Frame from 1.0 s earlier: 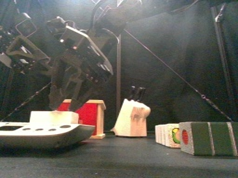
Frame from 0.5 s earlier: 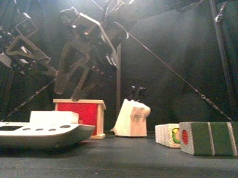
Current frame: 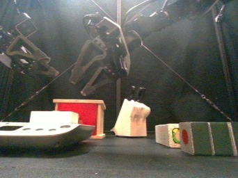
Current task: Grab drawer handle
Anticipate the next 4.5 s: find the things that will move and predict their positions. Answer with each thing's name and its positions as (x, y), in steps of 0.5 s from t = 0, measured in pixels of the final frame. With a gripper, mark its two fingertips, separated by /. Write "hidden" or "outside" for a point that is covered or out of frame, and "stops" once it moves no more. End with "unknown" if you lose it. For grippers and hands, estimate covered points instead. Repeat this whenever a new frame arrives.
left gripper: (50, 60)/(58, 74) (48, 61)/(57, 75) (48, 59)/(56, 74) (57, 58)/(60, 74) (71, 64)/(66, 83) (71, 78)/(62, 96) (77, 94)/(64, 109) (79, 103)/(61, 115) (80, 108)/(62, 119) (82, 114)/(63, 122)
right gripper: (72, 82)/(83, 94) (83, 87)/(91, 97) (82, 86)/(90, 95) (83, 86)/(91, 95) (84, 82)/(92, 90) (85, 78)/(94, 86) (87, 88)/(89, 91) (89, 97)/(92, 99) (88, 100)/(93, 102) (87, 102)/(93, 104)

